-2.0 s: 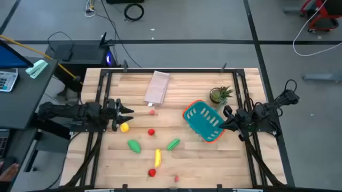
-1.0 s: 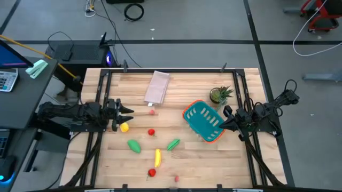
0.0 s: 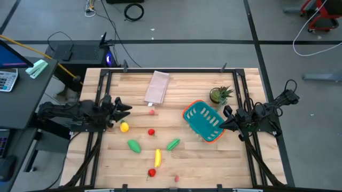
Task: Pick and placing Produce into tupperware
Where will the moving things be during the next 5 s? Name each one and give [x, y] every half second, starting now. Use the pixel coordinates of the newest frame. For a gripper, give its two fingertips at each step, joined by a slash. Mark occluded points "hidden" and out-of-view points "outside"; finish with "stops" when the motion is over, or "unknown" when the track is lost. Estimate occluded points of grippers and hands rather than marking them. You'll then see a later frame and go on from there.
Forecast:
robot's left gripper: [132, 107]/[130, 112] [113, 100]/[109, 103] [130, 104]/[130, 109] [136, 113]/[138, 118] [150, 111]/[153, 116] [151, 108]/[154, 112] [150, 108]/[153, 112] [151, 109]/[153, 113] [151, 108]/[153, 114] [149, 110]/[151, 116] [150, 111]/[151, 117]
robot's right gripper: [219, 127]/[219, 127] [219, 127]/[219, 127] [218, 124]/[218, 124] [218, 123]/[218, 123] [218, 115]/[218, 115] [218, 111]/[218, 111] [222, 107]/[222, 107] [222, 99]/[222, 99] [196, 106]/[196, 106] [196, 104]/[198, 100] [195, 106]/[198, 99]

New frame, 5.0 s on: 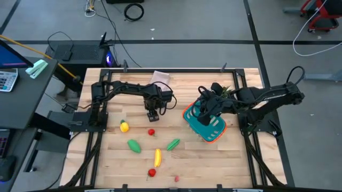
teal basket with orange rim: [204, 121] [204, 121] [204, 121] [204, 121] [204, 121] [204, 121] [201, 124] [192, 131] stops
small pink toy fruit: hidden hidden hidden hidden hidden hidden hidden [194, 143] [187, 144] [187, 144] hidden
green toy starfruit: [173, 144] [173, 144] [173, 144] [173, 144] [173, 144] [173, 144] [171, 143] [167, 141] stops
robot's left gripper: [150, 111]/[151, 117] [154, 113]/[156, 119] [156, 113]/[157, 118] [156, 115]/[157, 116] [186, 103]/[187, 104] [202, 109]/[203, 110] [198, 122]/[199, 123] [204, 117]/[207, 123] [199, 104]/[201, 109] [184, 97]/[186, 101] [167, 92]/[169, 96]
robot's right gripper: [195, 106]/[198, 99] [195, 104]/[198, 98] [195, 104]/[198, 97] [195, 104]/[198, 97] [195, 104]/[198, 97] [204, 95]/[206, 90] [214, 87]/[217, 82] [210, 89]/[213, 84] [211, 102]/[212, 96] [202, 131]/[200, 122] [189, 160]/[184, 152]

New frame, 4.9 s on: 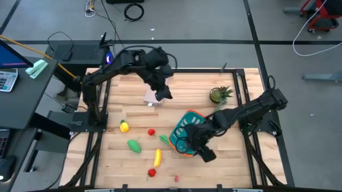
small pink toy fruit: [177, 179] [177, 179] [177, 179] hidden hidden hidden hidden hidden [178, 150] hidden hidden
robot's left gripper: [170, 93]/[172, 98] [155, 91]/[155, 95] [149, 90]/[149, 95] [150, 87]/[150, 92] [150, 88]/[150, 92] [150, 88]/[150, 92] [150, 88]/[150, 92] [150, 88]/[150, 92] [150, 89]/[150, 93] [151, 106]/[153, 109] [160, 124]/[162, 127]
robot's right gripper: [194, 156]/[189, 148] [180, 173]/[175, 165] [180, 180]/[175, 172] [178, 188]/[173, 181] [177, 185]/[172, 178] [182, 182]/[177, 175] [182, 181]/[179, 175] [178, 175]/[177, 174] [186, 129]/[186, 127] [187, 125]/[188, 123] [189, 128]/[190, 124]

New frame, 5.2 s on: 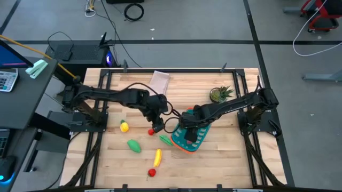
robot's left gripper: [162, 124]/[163, 127] [162, 129]/[162, 133] [165, 130]/[163, 138] [165, 137]/[162, 145] [169, 135]/[166, 143] [168, 139]/[164, 147] [168, 137]/[165, 144] [163, 135]/[160, 143] [162, 137]/[161, 141] [165, 135]/[165, 140] [187, 128]/[186, 134]
robot's right gripper: [190, 129]/[191, 124] [191, 127]/[192, 122] [192, 119]/[194, 114] [193, 116]/[195, 111] [193, 116]/[195, 111] [193, 116]/[195, 111] [193, 115]/[195, 110] [193, 115]/[195, 110] [193, 115]/[195, 110] [193, 114]/[195, 109] [193, 110]/[196, 105]

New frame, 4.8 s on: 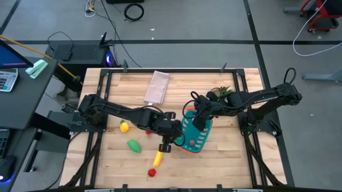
robot's left gripper: [178, 132]/[177, 138] [191, 128]/[191, 134] [192, 137]/[192, 143] [194, 135]/[194, 143] [181, 131]/[182, 139] [153, 137]/[155, 144] [143, 137]/[145, 143] [148, 135]/[149, 142] stops
robot's right gripper: [193, 113]/[195, 108] [195, 103]/[199, 98] [207, 91]/[210, 86] [212, 93]/[215, 88] [205, 101]/[208, 96] [201, 102]/[204, 97] [201, 102]/[204, 97] [201, 102]/[204, 97] [201, 102]/[204, 97] [200, 101]/[205, 97] [200, 107]/[204, 103]

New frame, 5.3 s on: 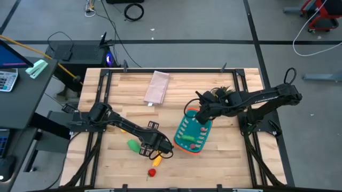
robot's left gripper: [150, 134]/[148, 140] [142, 131]/[141, 137] [145, 129]/[145, 135] [144, 129]/[144, 135] [142, 127]/[142, 133] [144, 127]/[144, 133] [145, 128]/[145, 128] [145, 128]/[145, 128] [164, 125]/[164, 125] [186, 127]/[186, 127] [192, 131]/[192, 131]
robot's right gripper: [200, 107]/[204, 102] [200, 106]/[204, 102] [200, 105]/[204, 100] [200, 105]/[204, 100] [200, 105]/[204, 100] [200, 104]/[204, 99] [200, 104]/[204, 99] [200, 104]/[204, 99] [205, 94]/[209, 90] [221, 82]/[226, 79] [222, 82]/[228, 78]

